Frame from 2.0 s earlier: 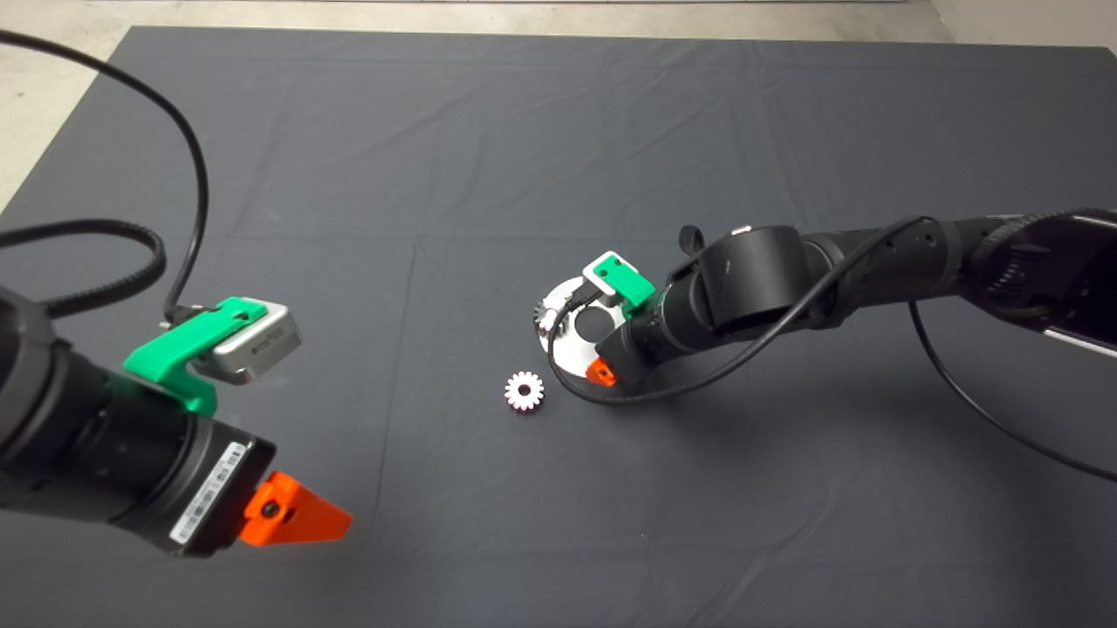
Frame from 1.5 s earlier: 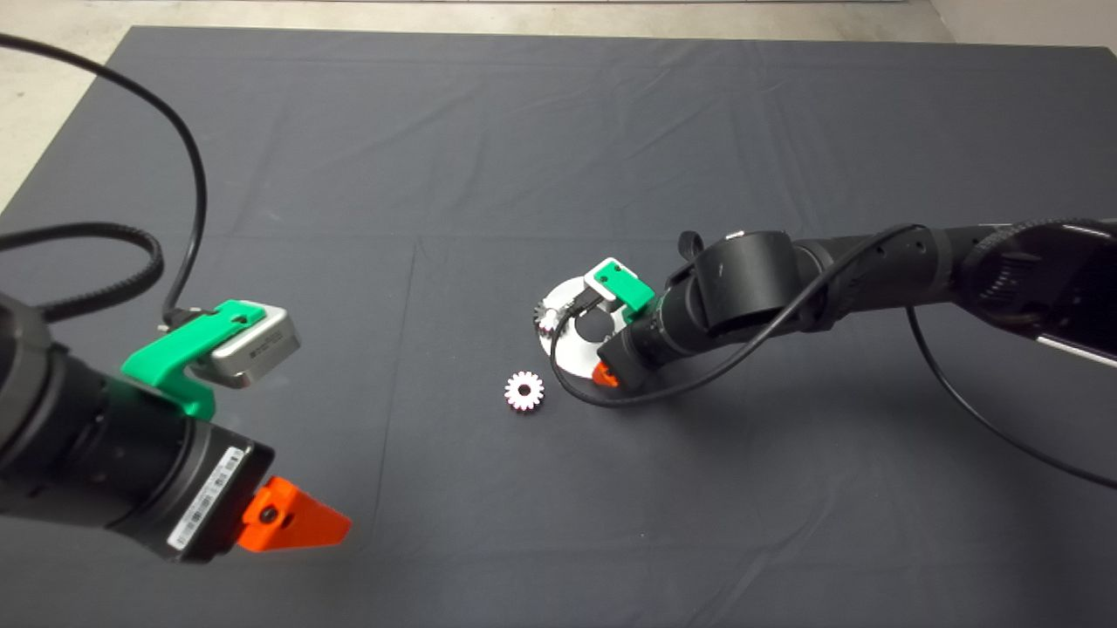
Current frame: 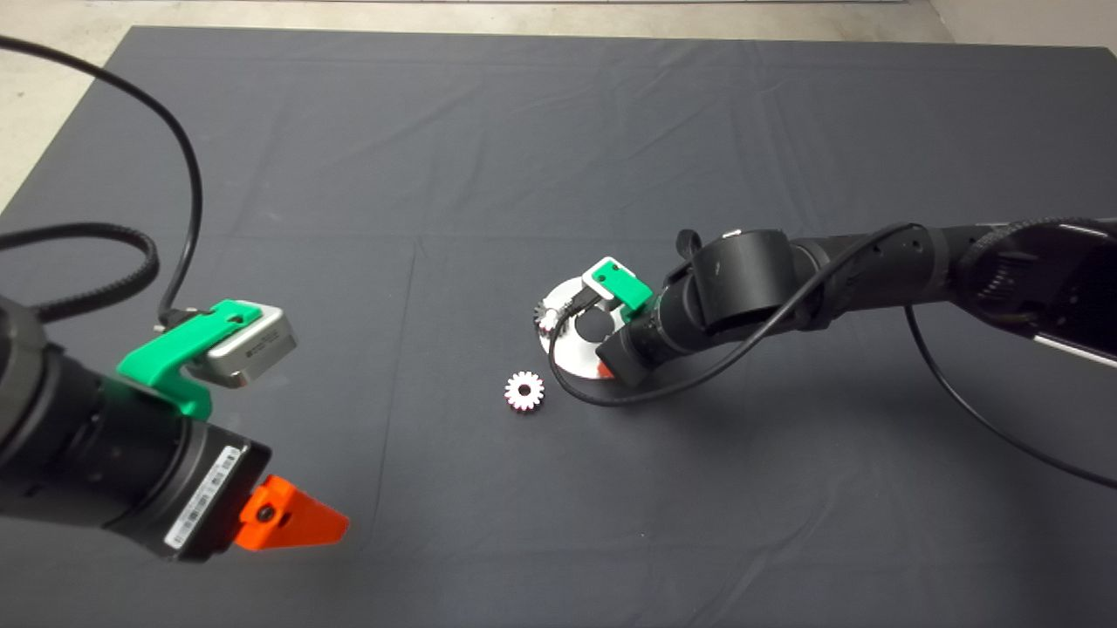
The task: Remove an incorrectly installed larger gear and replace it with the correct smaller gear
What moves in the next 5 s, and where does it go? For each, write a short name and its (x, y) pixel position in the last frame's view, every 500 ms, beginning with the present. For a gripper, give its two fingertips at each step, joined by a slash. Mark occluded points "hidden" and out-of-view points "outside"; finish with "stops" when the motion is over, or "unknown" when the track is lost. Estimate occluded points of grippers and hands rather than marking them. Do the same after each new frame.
larger metal gear: hidden hidden hidden hidden hidden (629, 343) (705, 361) (780, 397) (790, 403) (799, 408) (805, 416)
right gripper: (600, 375)/(630, 335) (600, 375)/(627, 338) (600, 375)/(625, 340) (600, 375)/(623, 342) (600, 371)/(623, 337) (612, 364)/(634, 329) (685, 381)/(706, 345) (757, 416)/(780, 380) (765, 421)/(790, 385) (773, 423)/(801, 389) (784, 416)/(814, 386)

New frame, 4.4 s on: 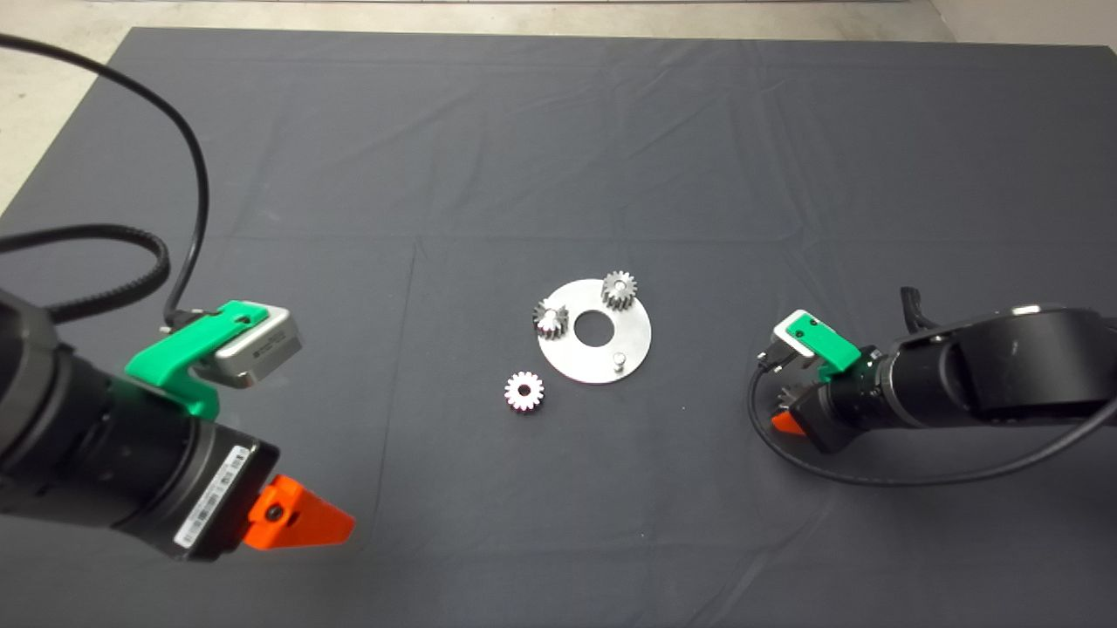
left gripper: (349, 536)/(354, 520) (349, 536)/(354, 520) (349, 536)/(354, 520) (399, 503)/(404, 490) (449, 471)/(454, 460) (488, 445)/(493, 435) (508, 429)/(512, 420) (539, 433)/(538, 420) (566, 437)/(543, 409) (562, 433)/(516, 391) (553, 431)/(502, 385)
right gripper: (771, 424)/(798, 389) (780, 419)/(812, 387) (799, 403)/(822, 384) (867, 428)/(886, 413) (934, 453)/(949, 441) (976, 470)/(989, 461) (968, 472)/(980, 463) (961, 474)/(973, 465) stops

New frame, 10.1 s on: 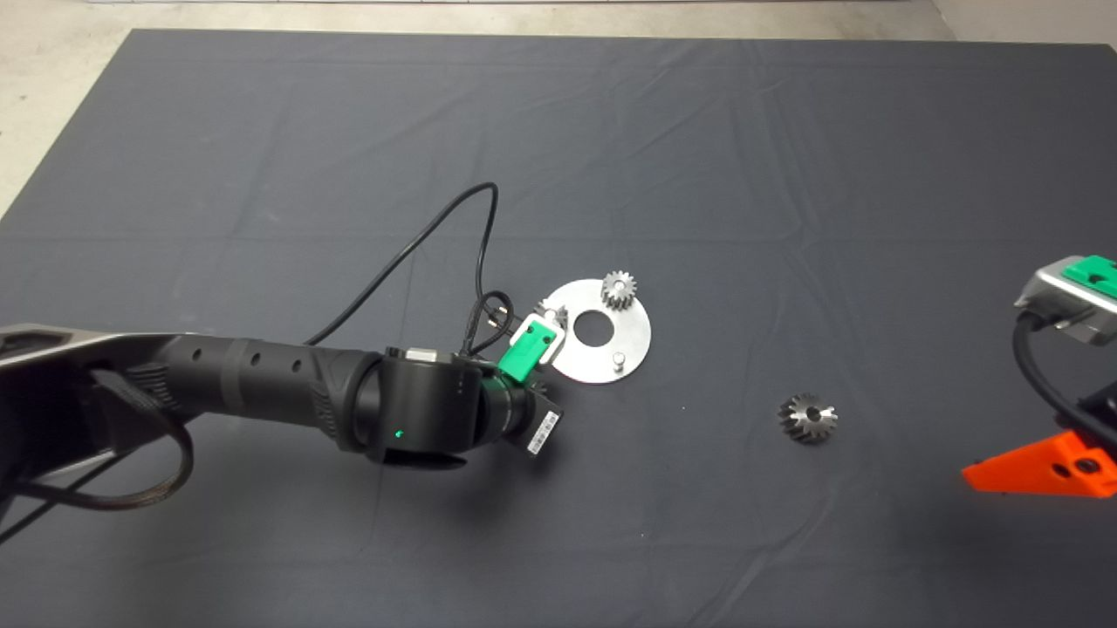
left gripper: (543, 408)/(513, 380) (546, 409)/(516, 381) (550, 403)/(521, 375) (593, 393)/(563, 365) (635, 382)/(606, 354) (652, 365)/(622, 337) (651, 359)/(621, 331) (641, 366)/(611, 339) (636, 367)/(606, 339) (637, 371)/(607, 343) (637, 376)/(607, 348)

